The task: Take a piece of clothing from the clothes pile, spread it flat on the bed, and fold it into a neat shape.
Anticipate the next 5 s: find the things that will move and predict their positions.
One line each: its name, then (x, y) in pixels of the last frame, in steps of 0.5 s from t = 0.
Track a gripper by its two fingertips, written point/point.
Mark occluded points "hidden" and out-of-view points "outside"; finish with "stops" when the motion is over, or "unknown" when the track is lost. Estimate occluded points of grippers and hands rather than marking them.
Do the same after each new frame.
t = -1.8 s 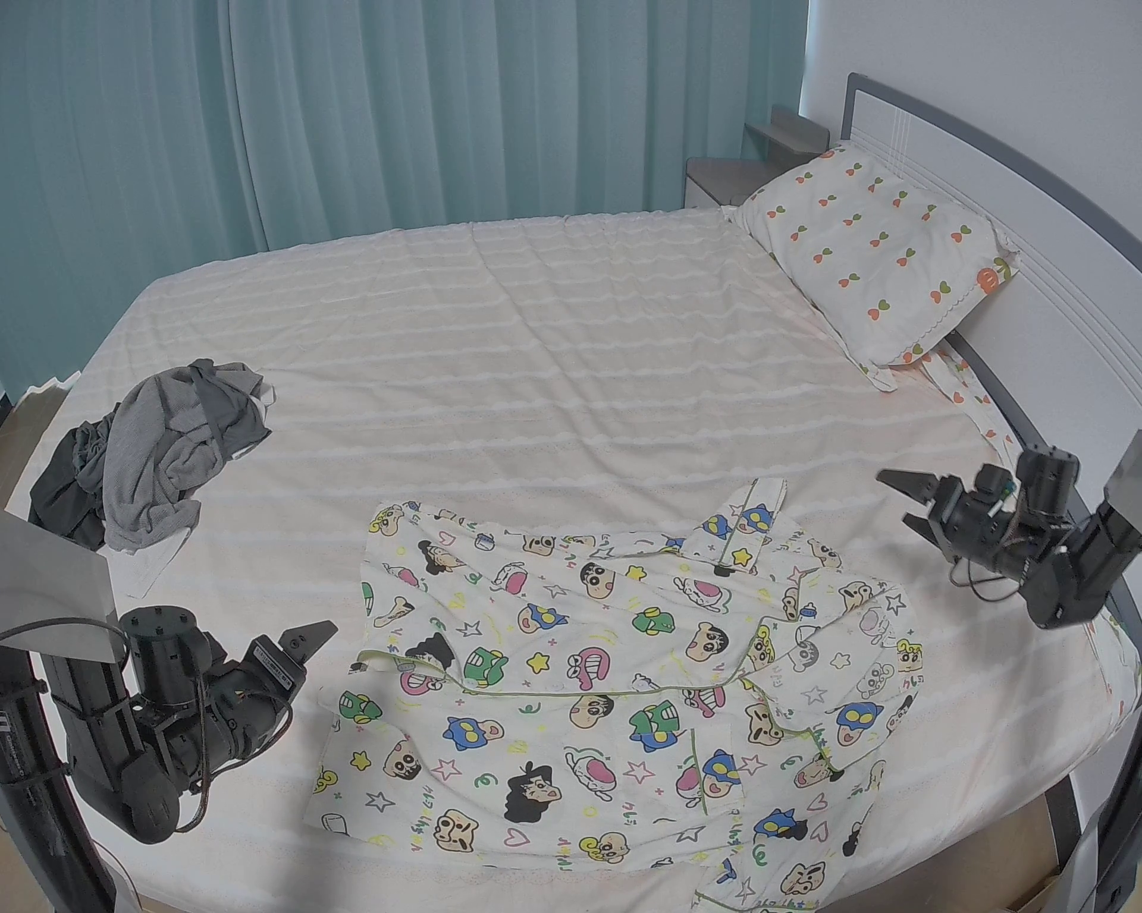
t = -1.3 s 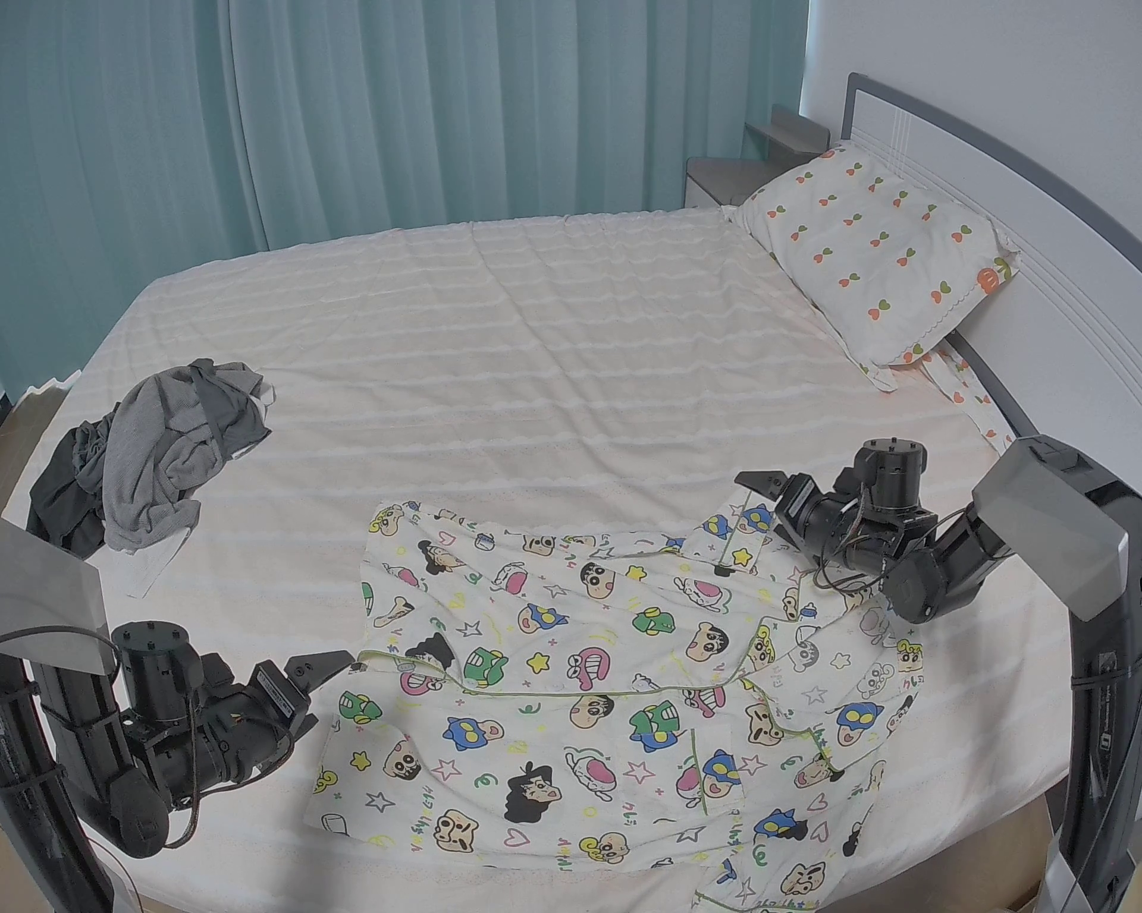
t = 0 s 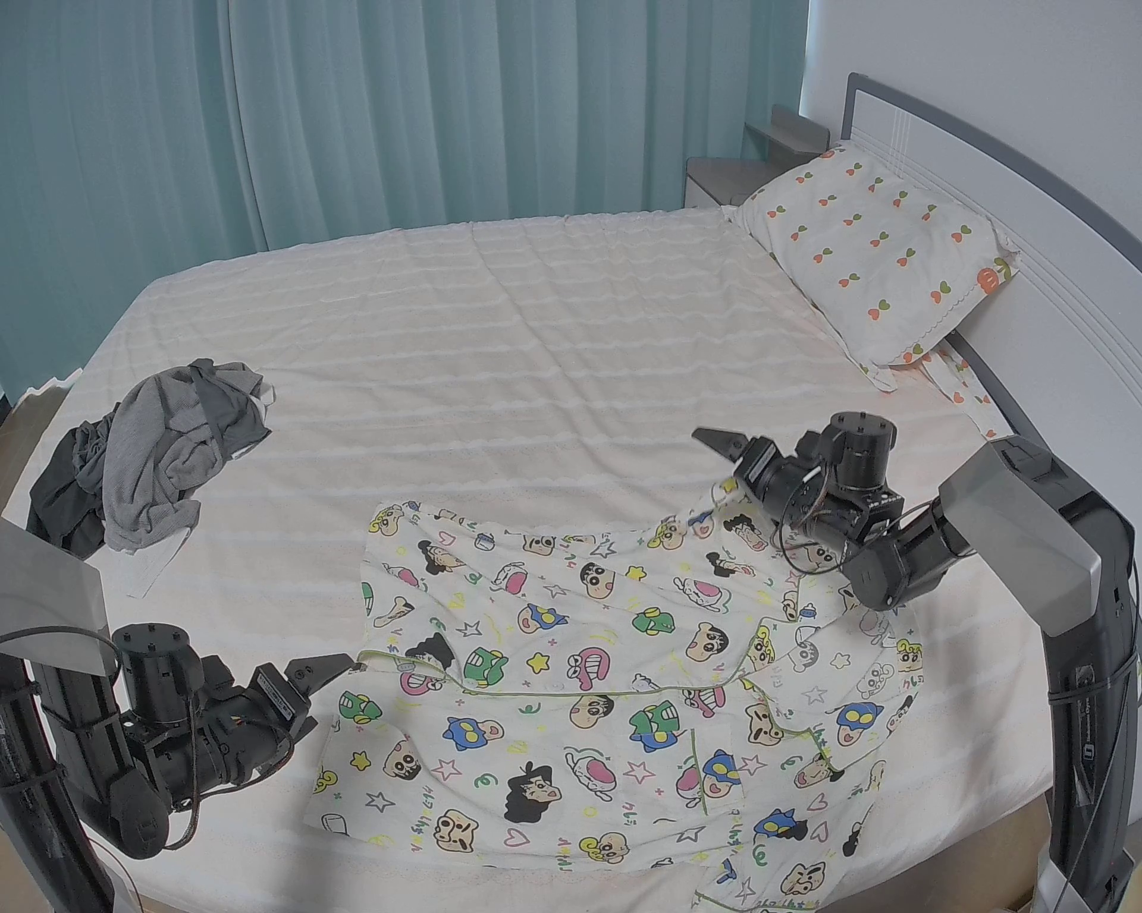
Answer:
cartoon print pajama shirt: (625, 690) (624, 677) (623, 663) (622, 641) (617, 591) (617, 572) stops
robot's left gripper: (313, 720)/(349, 662) (313, 721)/(349, 664) (314, 721)/(349, 664) (317, 719)/(350, 658) (327, 724)/(361, 662) (335, 730)/(371, 670) (338, 732)/(375, 673) (336, 731)/(374, 672) (323, 730)/(368, 677) (319, 735)/(365, 682) (322, 739)/(367, 687)
robot's right gripper: (700, 419)/(734, 466) (708, 398)/(741, 443) (781, 470)/(819, 515) (877, 594)/(909, 631) (873, 706)/(905, 720) (816, 748)/(855, 753) (770, 749)/(817, 747) (758, 753)/(792, 752) (803, 757)/(805, 757) (825, 775)/(827, 775) (849, 780)/(851, 780)

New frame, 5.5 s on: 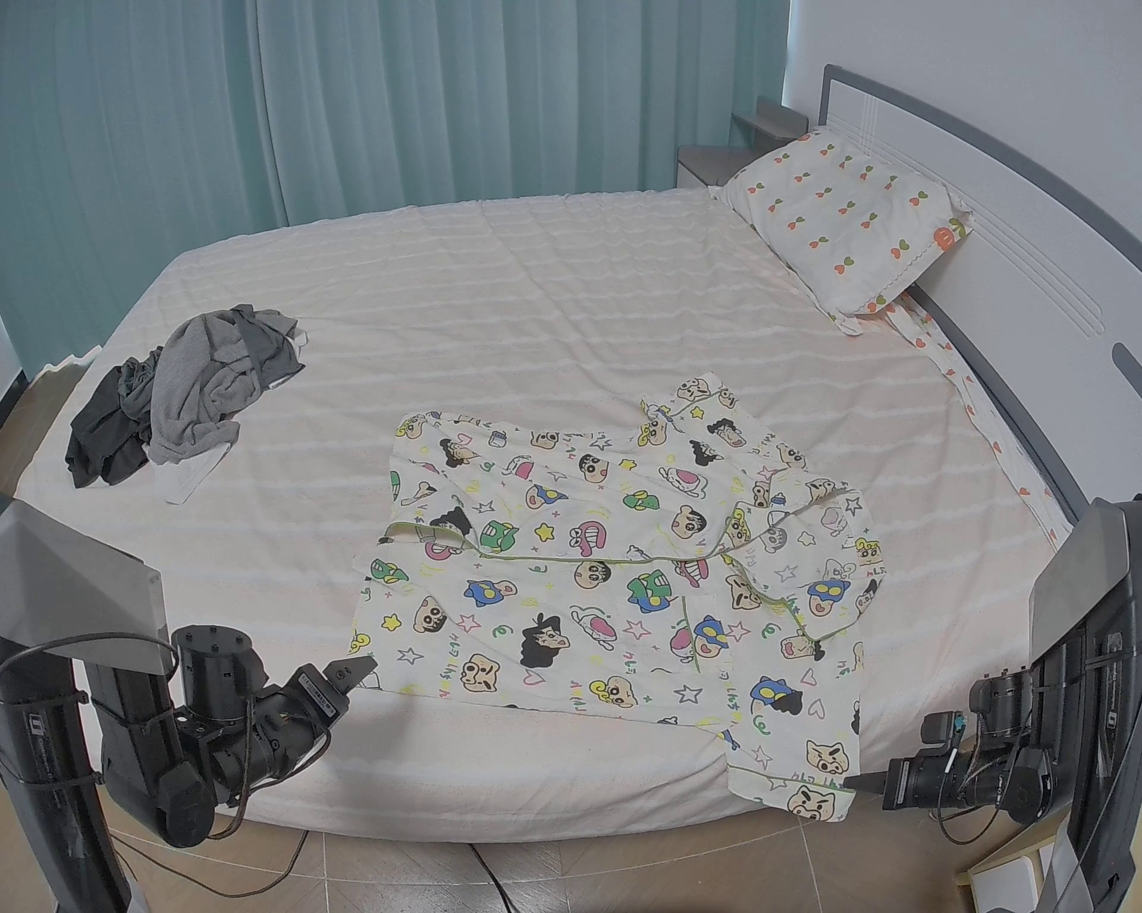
robot's left gripper: (323, 714)/(371, 663) (338, 698)/(391, 651) (350, 684)/(404, 639) (359, 684)/(362, 682) (347, 712)/(350, 710) (342, 722)/(345, 720) (338, 741)/(341, 739) (338, 746)/(341, 745) (339, 742)/(342, 741) stops
robot's right gripper: (847, 783)/(849, 783) (847, 785)/(848, 785) (846, 787)/(848, 786) (846, 787)/(848, 787) (849, 784)/(851, 784) (854, 800)/(856, 800) (863, 800)/(865, 800) (860, 795)/(862, 794) (810, 801)/(854, 781) (777, 782)/(820, 761) (793, 771)/(795, 770)

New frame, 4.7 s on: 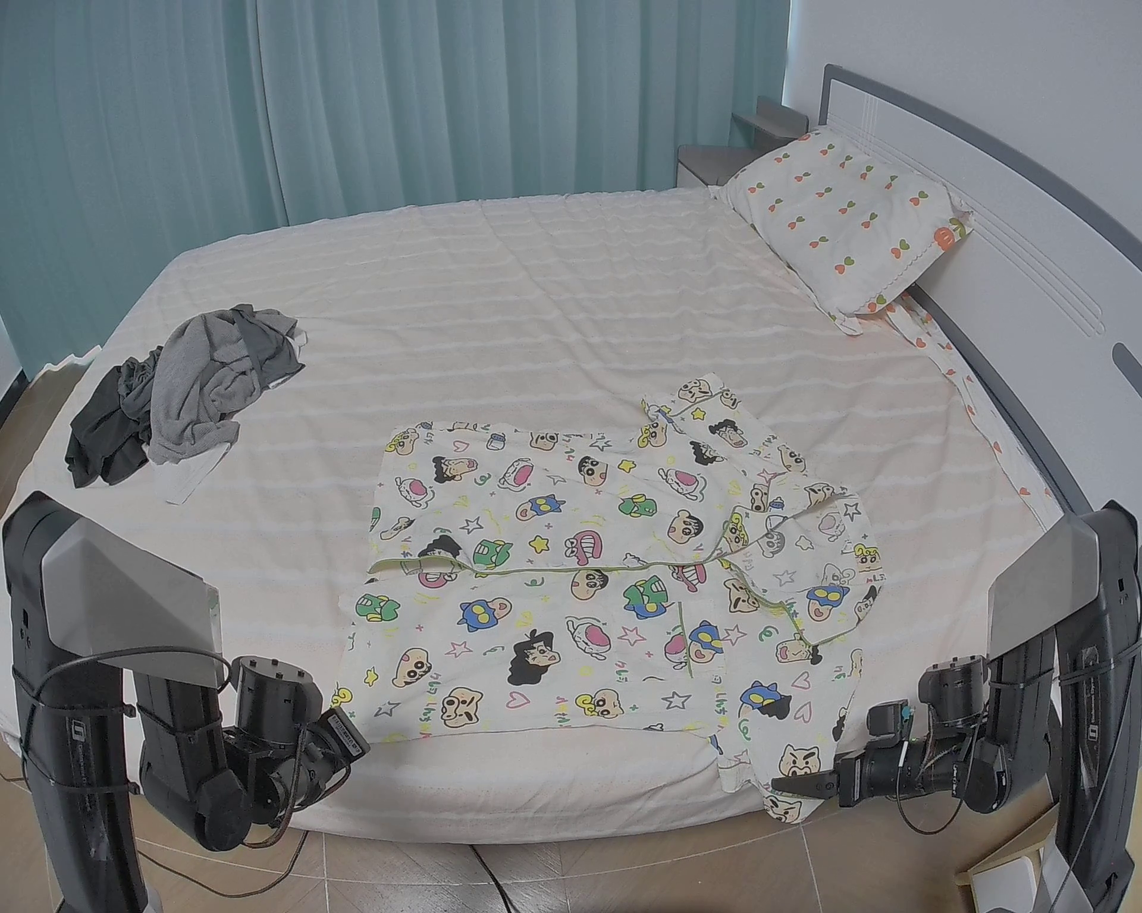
cartoon print pajama shirt: (610, 590) (610, 590) (611, 589) (612, 589) (613, 571) (611, 547) (610, 538) stops
robot's left gripper: (341, 737)/(344, 735) (343, 740)/(346, 738) (338, 746)/(341, 744) (342, 700)/(345, 698) (342, 642)/(345, 640) (356, 575)/(359, 573) (371, 555)/(374, 553) (378, 549)/(381, 547) (351, 572)/(402, 518) (308, 574)/(352, 516) (277, 582)/(316, 518)
robot's right gripper: (777, 783)/(812, 767) (796, 776)/(798, 774) (804, 812)/(806, 811) (812, 777)/(813, 776) (828, 669)/(829, 669) (841, 574)/(842, 574) (830, 539)/(831, 540) (818, 525)/(819, 526) (816, 504)/(818, 505) (812, 505)/(813, 506) (818, 497)/(843, 516)

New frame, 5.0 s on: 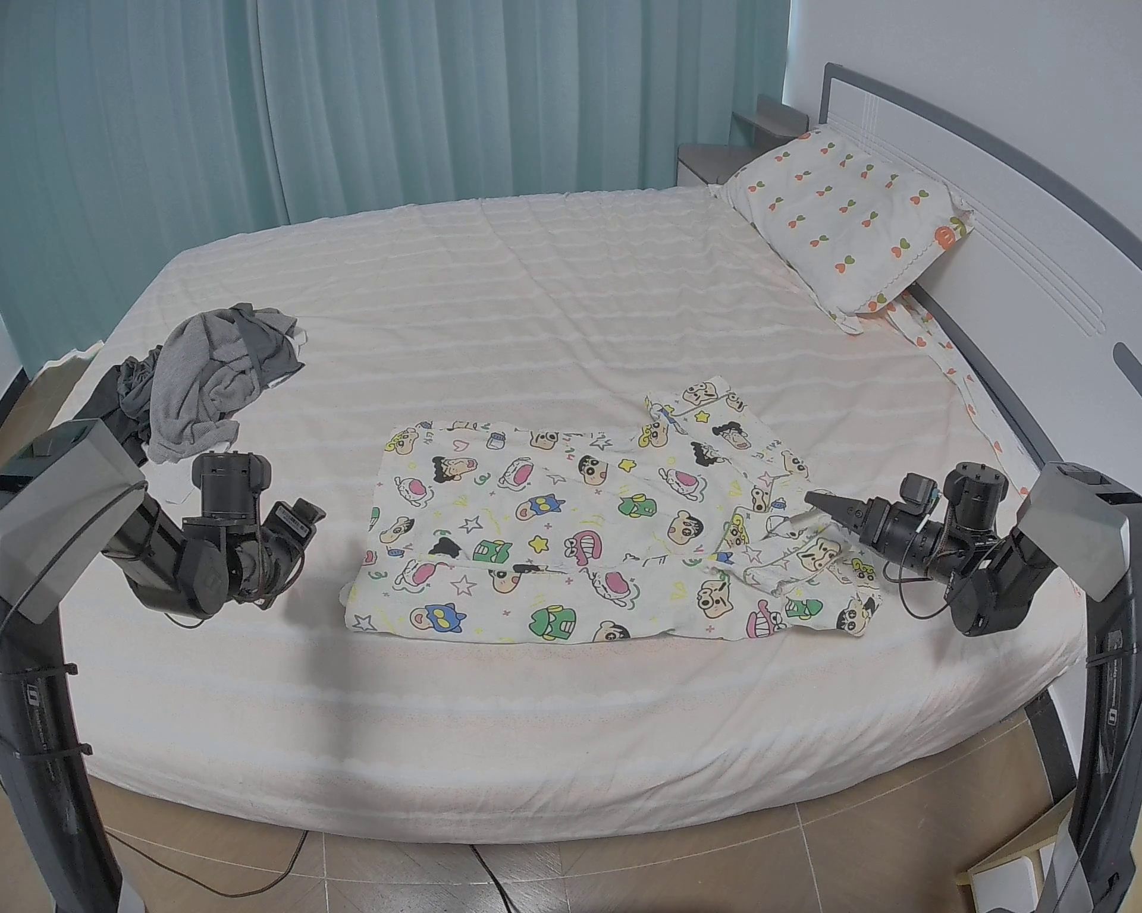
robot's left gripper: (277, 582)/(316, 518) (277, 616)/(309, 543) (289, 665)/(311, 590) (300, 695)/(323, 631) (303, 707)/(326, 643) (304, 709)/(327, 645) (304, 710)/(328, 646) (305, 711)/(330, 647) stops
robot's right gripper: (818, 497)/(843, 516) (856, 477)/(878, 522) (836, 538)/(868, 577) (838, 576)/(874, 597) (831, 592)/(857, 603) (864, 588)/(866, 589) (872, 577)/(873, 577) (803, 549)/(834, 584) (783, 555)/(816, 592) stops

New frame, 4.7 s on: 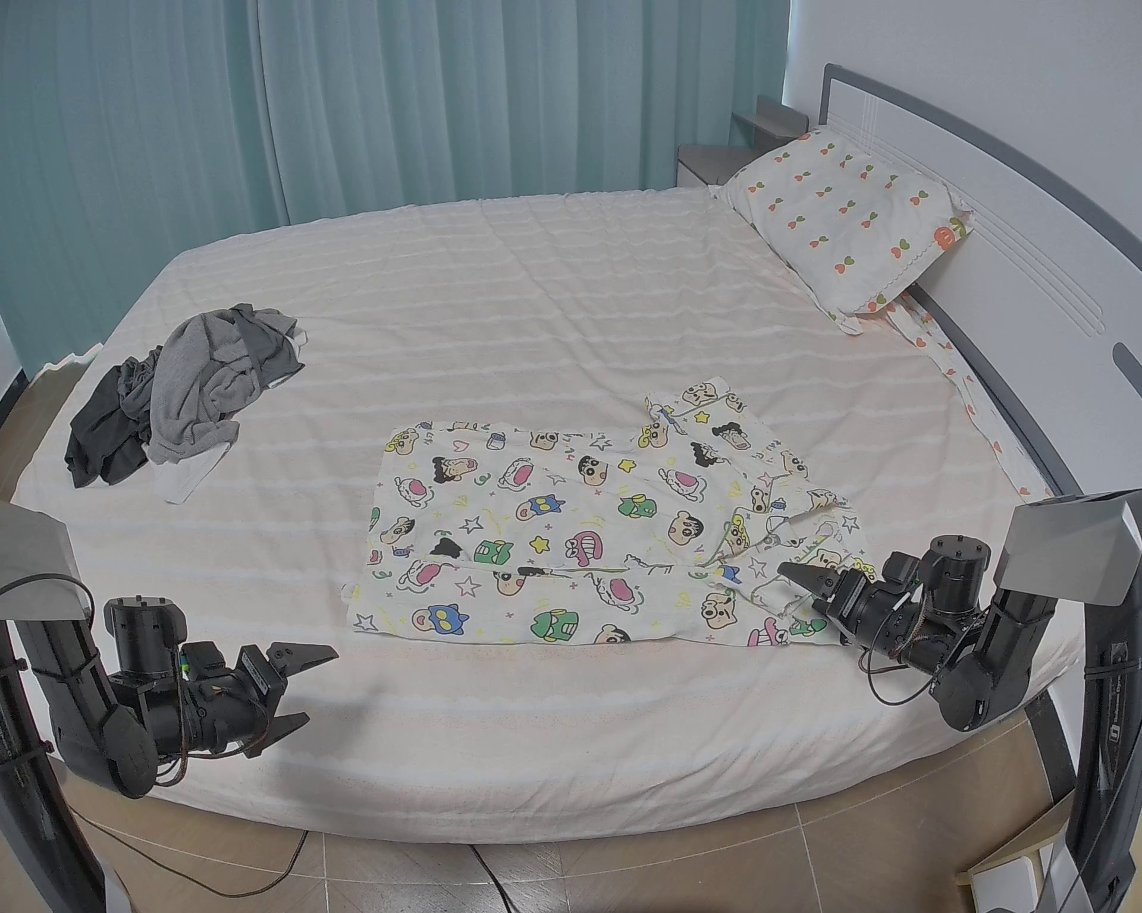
robot's right gripper: (783, 568)/(816, 603) (777, 562)/(809, 596) (798, 575)/(800, 577) (786, 576)/(788, 577) (777, 598)/(779, 600) (756, 614)/(769, 622) (783, 613)/(835, 649) (821, 569)/(857, 594) (816, 564)/(848, 584) (809, 573)/(823, 582) (824, 599)/(826, 600)

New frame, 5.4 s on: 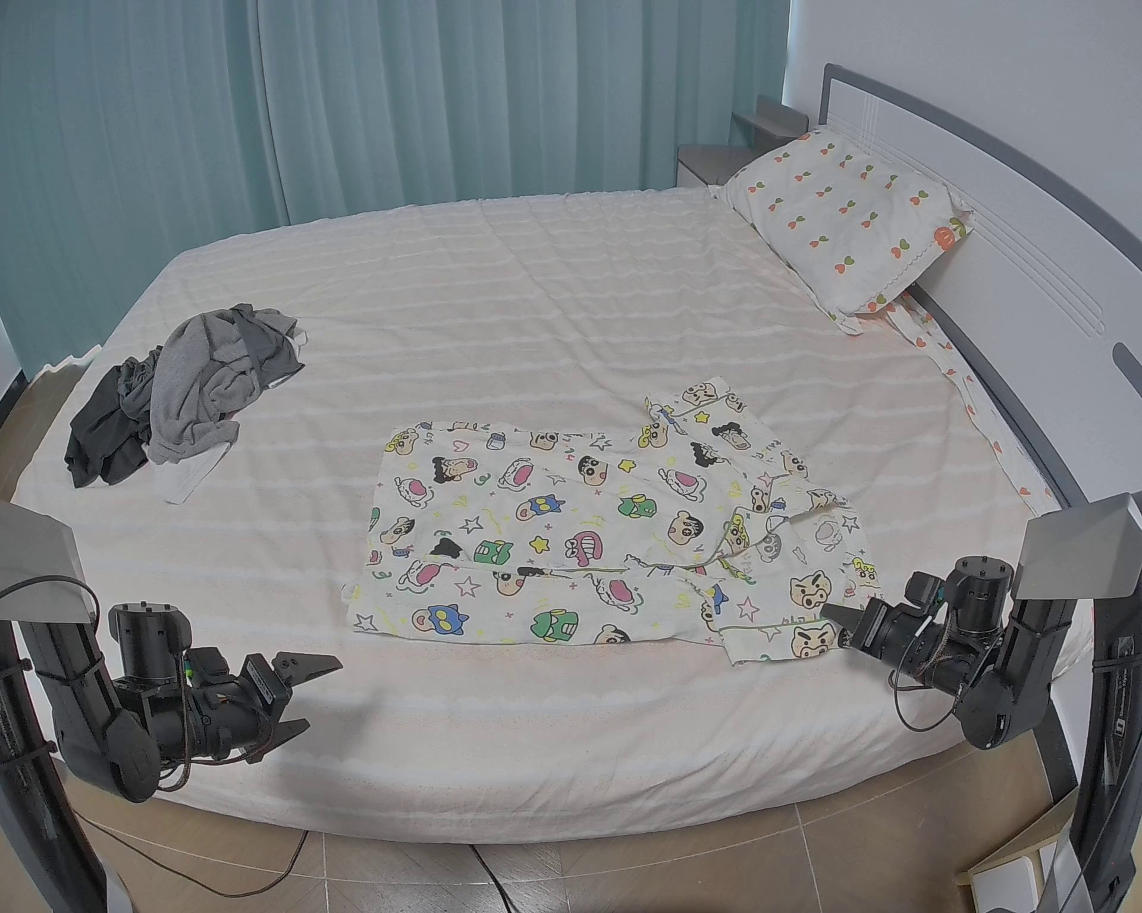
robot's right gripper: (824, 611)/(832, 616) (820, 585)/(859, 611) (796, 559)/(831, 585) (807, 517)/(834, 550) (816, 542)/(833, 572) (849, 563)/(848, 591) (847, 563)/(842, 595) (878, 558)/(872, 591) (804, 563)/(810, 594) (805, 551)/(817, 584) (721, 529)/(746, 566)

